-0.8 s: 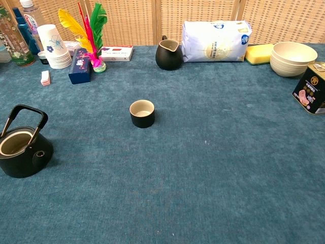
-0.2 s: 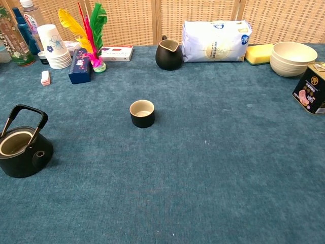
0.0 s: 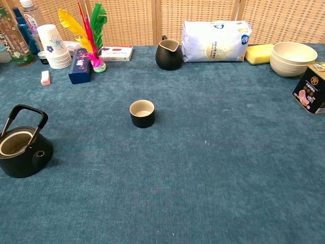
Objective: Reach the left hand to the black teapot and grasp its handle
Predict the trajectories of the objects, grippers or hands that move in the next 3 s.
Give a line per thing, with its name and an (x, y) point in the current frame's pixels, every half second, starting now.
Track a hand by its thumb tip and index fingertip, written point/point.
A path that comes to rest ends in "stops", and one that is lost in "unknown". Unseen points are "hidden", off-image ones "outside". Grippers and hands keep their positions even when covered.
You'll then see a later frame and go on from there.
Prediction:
black teapot: (25, 146) (25, 146) (25, 146) (25, 146) (28, 137) (39, 95) (67, 83)
left robot hand: outside (14, 115)/(43, 52) (30, 121)/(62, 63) (47, 126)/(76, 86) (48, 98)/(32, 98) (54, 55)/(37, 55) (83, 51)/(68, 50)

